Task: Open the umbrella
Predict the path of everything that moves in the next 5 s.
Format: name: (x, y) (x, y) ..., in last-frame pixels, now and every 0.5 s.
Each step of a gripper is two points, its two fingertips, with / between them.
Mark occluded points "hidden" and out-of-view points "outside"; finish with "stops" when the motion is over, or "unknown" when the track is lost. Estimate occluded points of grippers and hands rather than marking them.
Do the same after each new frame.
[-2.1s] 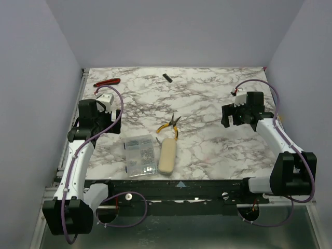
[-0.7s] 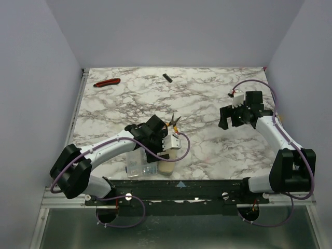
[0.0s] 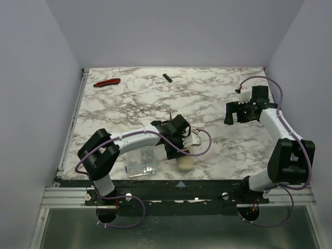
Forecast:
beige zippered case: (184, 154) (200, 151) (200, 151) (195, 152) (199, 141) (201, 137) (202, 138) stops
robot's left gripper: (173, 144)/(175, 158) (172, 135)/(181, 147) (150, 122)/(164, 133) (144, 125)/(159, 134) (148, 129)/(162, 137) (150, 127)/(164, 136) (153, 128)/(165, 135) (173, 136)/(178, 141) (180, 138)/(184, 142) (185, 141)/(188, 144) (189, 142)/(189, 142)
robot's right gripper: (225, 122)/(240, 119) (218, 131)/(232, 125) (196, 152)/(208, 142) (190, 155)/(199, 144) (195, 139)/(200, 124) (195, 140)/(205, 128) (205, 148)/(211, 138) (208, 150)/(211, 139) stops

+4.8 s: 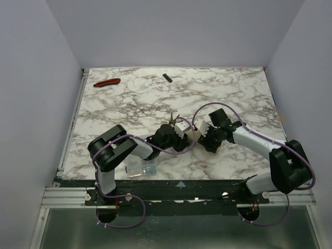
beige zippered case: (203, 140) (203, 140) (203, 142) (200, 146) (200, 145) (201, 144) (201, 146) (201, 144) stops
robot's left gripper: (188, 141)/(190, 144) (188, 142)/(188, 142) (183, 138)/(183, 138) (183, 139)/(183, 139) (184, 142)/(184, 142) (183, 144)/(185, 146) (189, 146)/(191, 148) (182, 149)/(185, 157) (186, 151)/(188, 160) (189, 156)/(189, 157) (190, 155)/(190, 155)
robot's right gripper: (207, 149)/(211, 140) (207, 150)/(211, 140) (207, 151)/(209, 141) (208, 152)/(203, 137) (208, 140)/(213, 124) (209, 132)/(223, 132) (202, 140)/(213, 145) (203, 142)/(210, 145) (202, 140)/(207, 142) stops

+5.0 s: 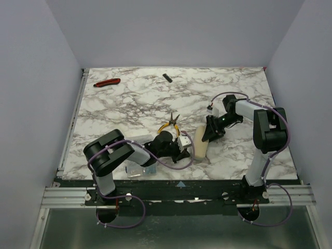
robot's left gripper: (190, 155)/(190, 156) (191, 146)/(191, 146) (190, 136)/(190, 136) (188, 142)/(191, 151) (194, 141)/(197, 148) (195, 145)/(196, 148) (196, 146)/(196, 147) (193, 141)/(193, 141) (188, 140)/(192, 147) (194, 140)/(195, 146) (196, 147)/(197, 148)
robot's right gripper: (203, 141)/(207, 142) (204, 141)/(207, 142) (204, 138)/(208, 138) (205, 135)/(208, 135) (205, 137)/(207, 137) (205, 138)/(207, 137) (205, 138)/(207, 138) (205, 138)/(207, 138) (205, 140)/(207, 139) stops

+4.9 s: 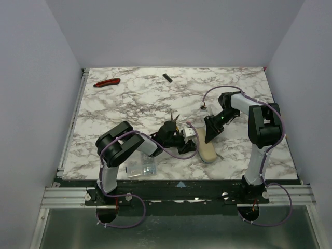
beige zippered case: (205, 145) (204, 145) (204, 146) (204, 140) (203, 137) (203, 138) (205, 142) (206, 143) (207, 141) (210, 140) (213, 140)
robot's left gripper: (196, 146)/(197, 149) (194, 144)/(194, 144) (190, 138)/(190, 138) (190, 144)/(190, 144) (191, 145)/(191, 145) (189, 145)/(190, 145) (187, 143)/(187, 143) (187, 143)/(187, 144) (190, 148)/(190, 148) (196, 149)/(196, 149) (198, 151)/(198, 152)
robot's right gripper: (206, 142)/(208, 141) (206, 142)/(208, 141) (204, 143)/(207, 140) (208, 135)/(215, 123) (208, 142)/(212, 128) (210, 144)/(212, 133) (212, 147)/(211, 137) (211, 147)/(207, 131) (211, 129)/(222, 117) (216, 127)/(229, 134) (214, 136)/(223, 142)

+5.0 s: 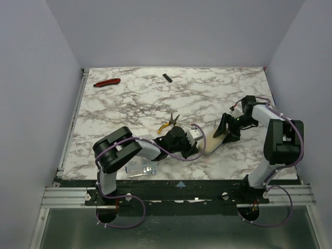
beige zippered case: (213, 140) (212, 139) (210, 140) (210, 141) (208, 141) (205, 139) (201, 139) (198, 140) stops
robot's left gripper: (198, 151)/(198, 152) (196, 152)/(196, 153) (196, 146)/(196, 146) (199, 137)/(200, 137) (193, 132)/(197, 135) (181, 121)/(191, 131) (179, 120)/(190, 132) (186, 127)/(200, 136) (166, 127)/(180, 133) (145, 120)/(161, 123) (142, 113)/(157, 116)
robot's right gripper: (214, 136)/(222, 142) (214, 138)/(215, 138) (212, 139)/(213, 139) (212, 140)/(212, 140) (210, 136)/(215, 138) (209, 134)/(214, 137) (201, 131)/(205, 134) (195, 126)/(200, 132) (182, 129)/(187, 132) (173, 142)/(181, 135) (180, 150)/(187, 140)

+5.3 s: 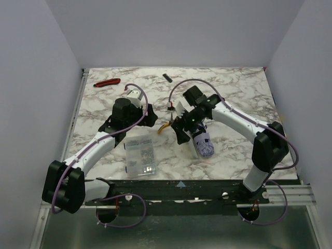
beige zippered case: (199, 141) (199, 141) (199, 140) (206, 130) (216, 113) (227, 96) (231, 89) stops
folded lavender umbrella: (202, 141) (202, 141) (203, 141) (210, 126) (222, 103) (235, 79) (231, 67) (214, 92) (199, 118) (192, 119) (189, 120)
robot's left gripper: (141, 113)/(157, 117) (141, 113)/(157, 117) (141, 114)/(157, 118) (140, 116)/(156, 119) (138, 113)/(154, 117) (133, 111)/(149, 116) (139, 109)/(152, 121) (146, 108)/(152, 128) (158, 117)/(162, 133) (169, 109)/(176, 122) (173, 109)/(178, 117)
robot's right gripper: (178, 143)/(185, 131) (196, 127)/(205, 121) (196, 139)/(208, 134) (201, 135)/(203, 134) (229, 94)/(232, 94) (235, 77)/(239, 77) (228, 59)/(232, 57) (196, 117)/(197, 112) (197, 120)/(199, 114) (189, 123)/(190, 116) (186, 123)/(187, 117)

